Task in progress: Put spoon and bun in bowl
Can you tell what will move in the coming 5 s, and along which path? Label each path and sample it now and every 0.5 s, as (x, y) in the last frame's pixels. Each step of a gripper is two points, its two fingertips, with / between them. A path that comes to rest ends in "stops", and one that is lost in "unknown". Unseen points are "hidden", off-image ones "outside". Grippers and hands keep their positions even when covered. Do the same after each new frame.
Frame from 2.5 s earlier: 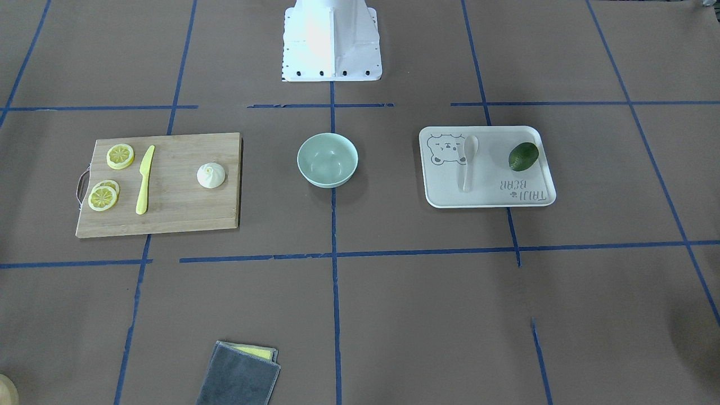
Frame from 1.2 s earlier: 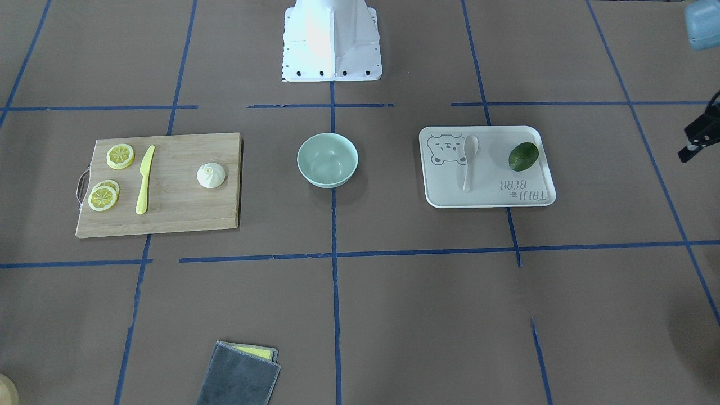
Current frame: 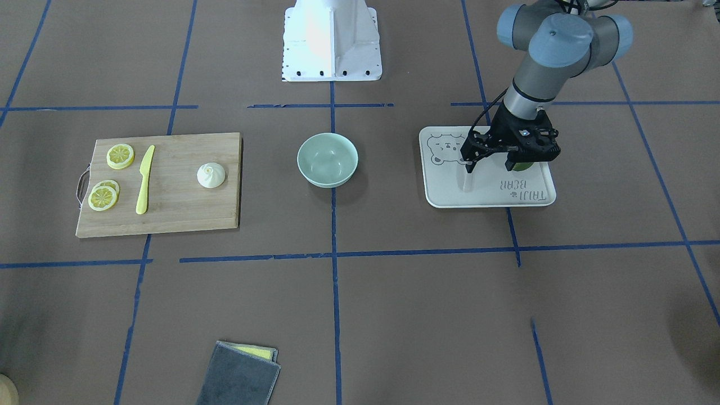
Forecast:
white spoon: (469, 161) (469, 161) (469, 161) (469, 161) (469, 161) (469, 160) (470, 159) (458, 154) (431, 147) (412, 147) (398, 151)
robot's left gripper: (506, 168)/(470, 170) (489, 170)/(456, 173) (486, 173)/(454, 176) (483, 173)/(456, 175) (475, 171)/(455, 172) (474, 169)/(463, 170) (470, 165)/(467, 165) (455, 157)/(453, 157) (426, 153)/(423, 153) (407, 150)/(405, 149) (403, 156)/(401, 156)
robot's right gripper: outside outside (20, 182)/outside (40, 180)/outside (48, 180)/(1, 184) (54, 180)/(7, 184) (58, 180)/(11, 184) (116, 188)/(70, 191) (190, 184)/(148, 185) (226, 174)/(187, 176) (229, 174)/(193, 175)

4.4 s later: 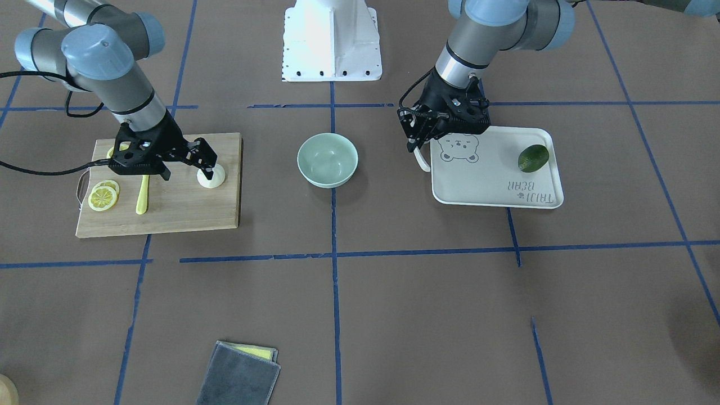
white spoon: (415, 146) (401, 150) (387, 154) (367, 155) (341, 152) (332, 170) (331, 174) (331, 174) (331, 173) (330, 171) (330, 168)
white bun: (210, 174) (210, 176) (209, 178) (207, 181) (203, 184) (210, 184) (240, 174) (286, 155) (319, 145) (328, 152) (337, 159)
robot's left gripper: (409, 150)/(406, 150) (404, 154)/(401, 153) (395, 164)/(393, 164) (362, 169)/(360, 169) (340, 166)/(337, 166) (348, 166)/(329, 167) (389, 166)/(352, 166) (492, 179)/(447, 178) (609, 190)/(556, 187) (682, 188)/(624, 183) outside/(678, 179)
robot's right gripper: (222, 176)/(183, 177) (230, 173)/(192, 175) (219, 177)/(204, 178) (209, 181)/(204, 181) (205, 184)/(201, 184) (211, 184)/(207, 184) (234, 177)/(229, 178) (286, 154)/(282, 154) (323, 140)/(319, 141) (338, 134)/(310, 140) (342, 132)/(304, 140)

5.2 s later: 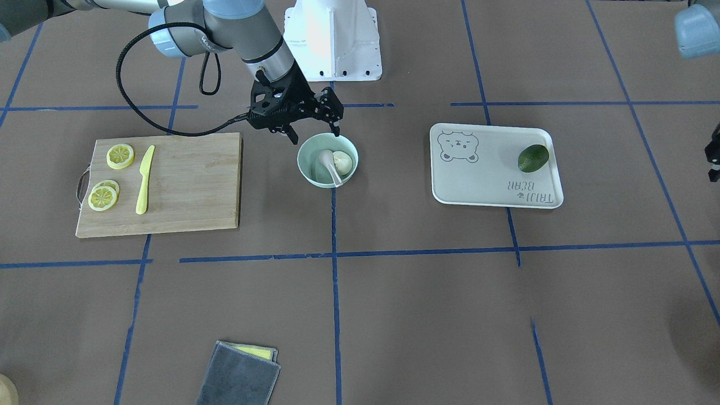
robot's left gripper: outside/(713, 177) outside outside outside stops
robot's right gripper: (339, 135)/(300, 143) (295, 150)/(252, 157) (160, 169)/(108, 179) (12, 172)/outside outside outside outside stops

